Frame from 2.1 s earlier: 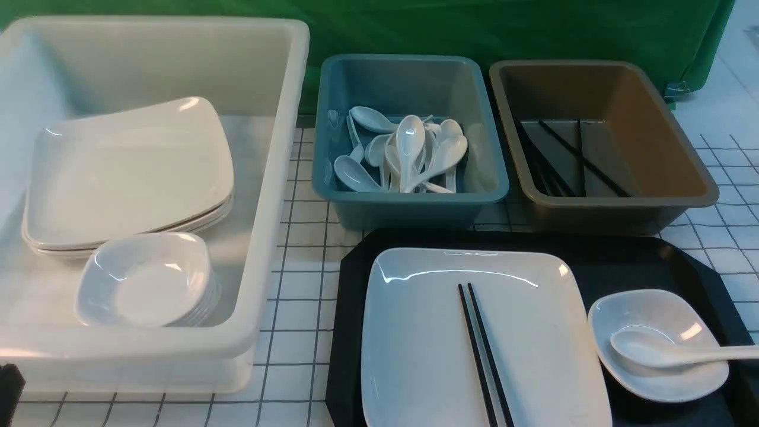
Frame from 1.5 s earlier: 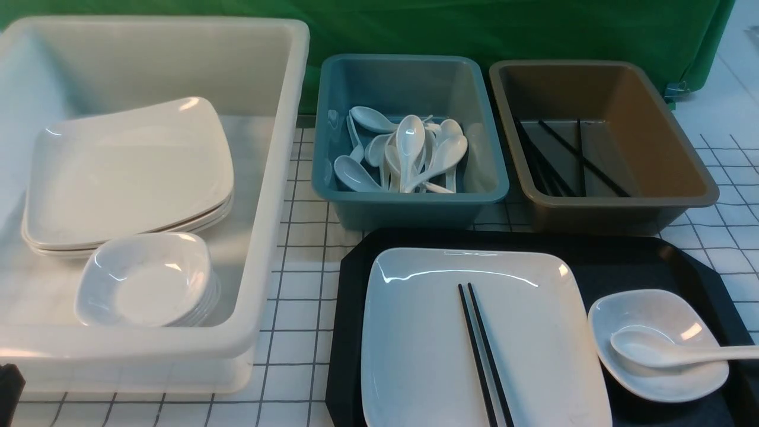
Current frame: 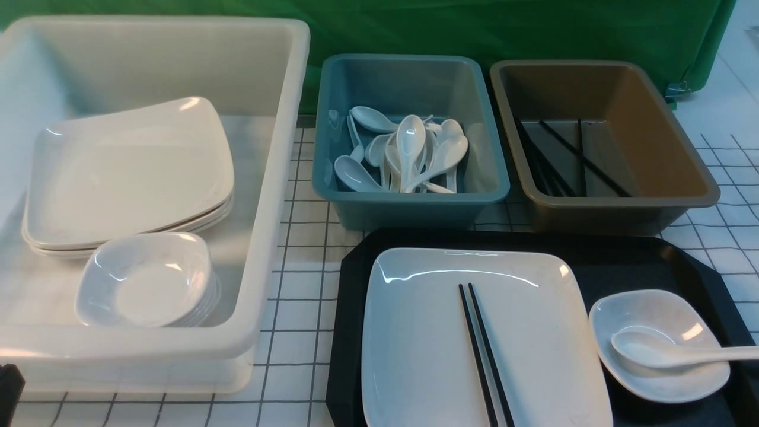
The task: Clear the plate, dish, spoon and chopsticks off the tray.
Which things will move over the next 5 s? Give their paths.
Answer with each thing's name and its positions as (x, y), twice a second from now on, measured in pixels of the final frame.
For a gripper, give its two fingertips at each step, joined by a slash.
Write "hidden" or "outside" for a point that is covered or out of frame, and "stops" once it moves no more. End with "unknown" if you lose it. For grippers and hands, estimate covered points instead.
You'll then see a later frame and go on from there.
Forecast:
white soup spoon: (678, 350) (678, 350) (678, 350) (678, 350) (678, 350) (678, 350) (611, 240) (528, 102) (460, 91) (435, 146) (431, 157)
robot's right gripper: outside outside outside outside outside outside outside (594, 183)/(607, 171) (460, 139)/(474, 135) (461, 147)/(492, 139) (570, 3)/(573, 3)

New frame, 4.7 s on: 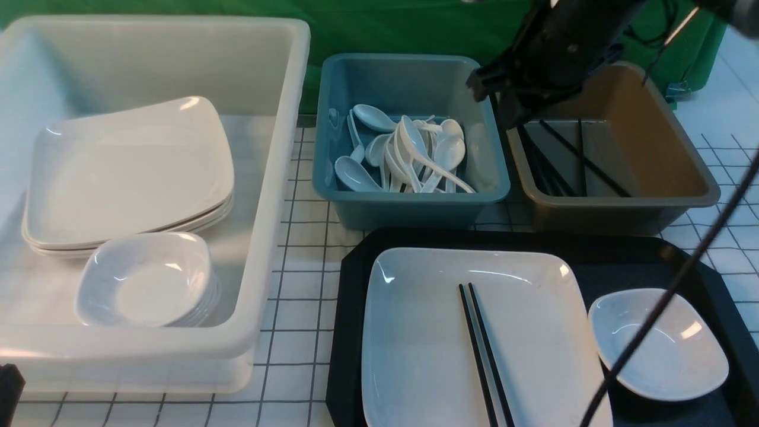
pair of black chopsticks: (485, 358) (485, 358) (485, 358) (485, 358) (485, 358) (485, 358) (470, 375) (532, 294) (579, 151) (574, 104) (550, 145)
robot's right gripper: (504, 118)/(519, 114) (638, 22)/(641, 22) (736, 355)/(741, 353) outside outside/(528, 408) outside/(520, 416) outside/(507, 426) (528, 397)/(546, 389) (585, 140)/(601, 139) (564, 118)/(578, 118) (572, 179)/(592, 179)

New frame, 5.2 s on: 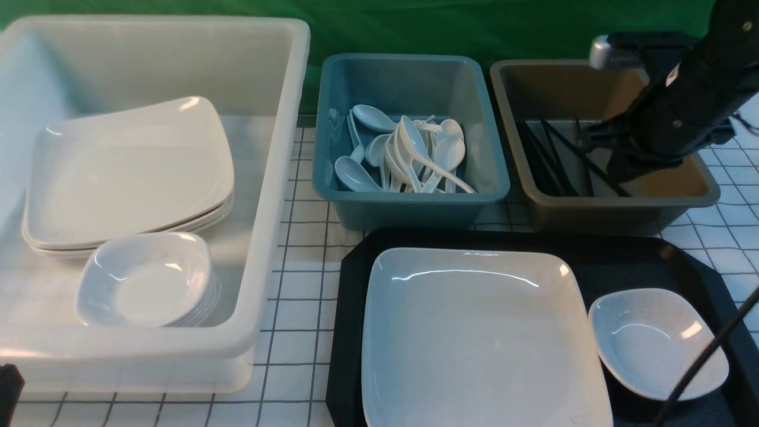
small white dish: (658, 344) (658, 344) (658, 344) (658, 344) (670, 343) (684, 341) (560, 265) (293, 176) (122, 235) (127, 247) (139, 272)
robot's right gripper: (612, 173)/(619, 172) (737, 180)/(740, 180) outside outside/(689, 411) (654, 426)/(672, 380) (660, 397)/(664, 386) (629, 311)/(636, 303) (205, 210)/(208, 198) (146, 267)/(146, 257) (150, 277)/(150, 256) (135, 245)/(135, 206)

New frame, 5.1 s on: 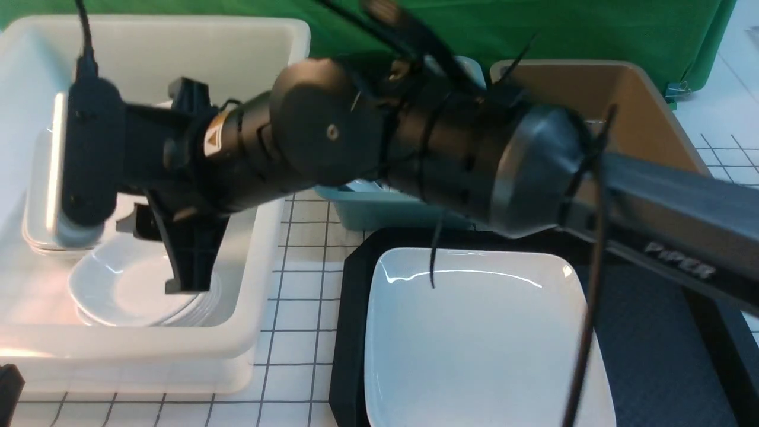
robot's left gripper: (6, 376)/(9, 376) (6, 376)/(9, 376) outside outside (138, 253)/(140, 252) (149, 249)/(152, 249) (148, 259)/(153, 258) (154, 258)/(163, 257) (299, 345)/(323, 349) (378, 264)/(411, 273) (383, 245)/(409, 259)
robot's right gripper: (130, 231)/(131, 191) (353, 155)/(354, 150) (757, 147)/outside outside outside outside outside outside outside stops

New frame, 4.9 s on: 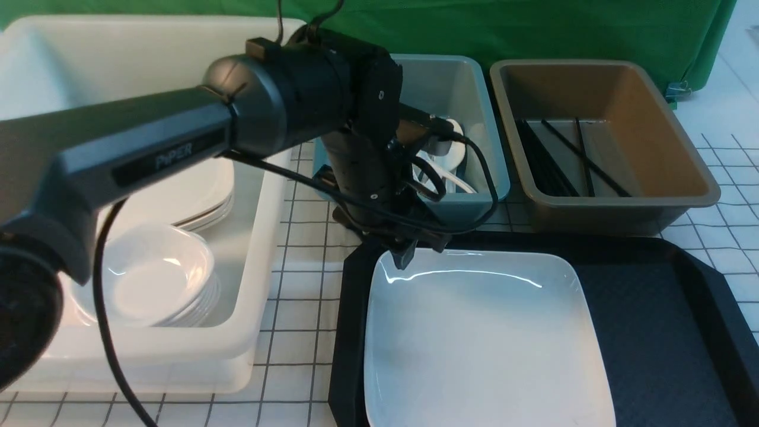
large white square plate: (487, 343) (487, 343) (521, 359) (568, 357) (568, 357) (580, 349) (557, 321) (508, 193) (256, 52) (105, 89) (115, 130)
robot's left gripper: (382, 242)/(409, 255) (380, 249)/(402, 267) (415, 285)/(439, 299) (444, 292)/(467, 301) (449, 300)/(470, 304) (468, 281)/(474, 282) (479, 220)/(481, 220) (398, 89)/(400, 88) outside outside (3, 152)/(4, 150)

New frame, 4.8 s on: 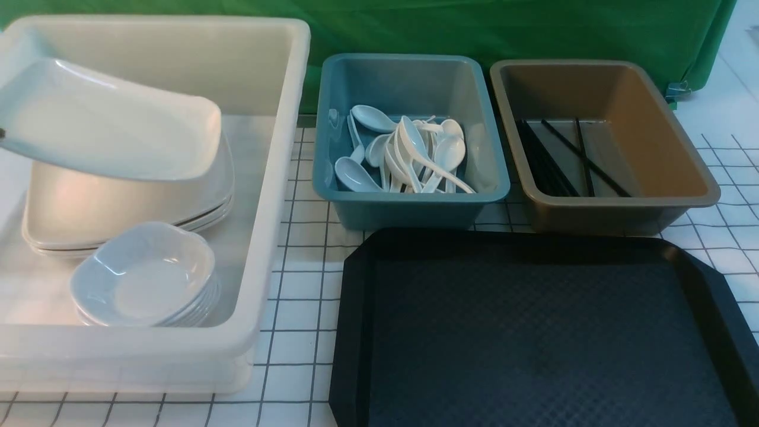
large white square plate: (102, 120) (134, 146) (123, 170) stops
robot's left gripper: outside (33, 193)/(40, 179) (11, 215)/(44, 177) outside outside outside outside outside outside (96, 134)/(96, 133) (11, 140)/(12, 140)
robot's right gripper: outside outside outside outside outside outside/(748, 423) outside/(743, 426) (755, 388)/outside outside outside outside

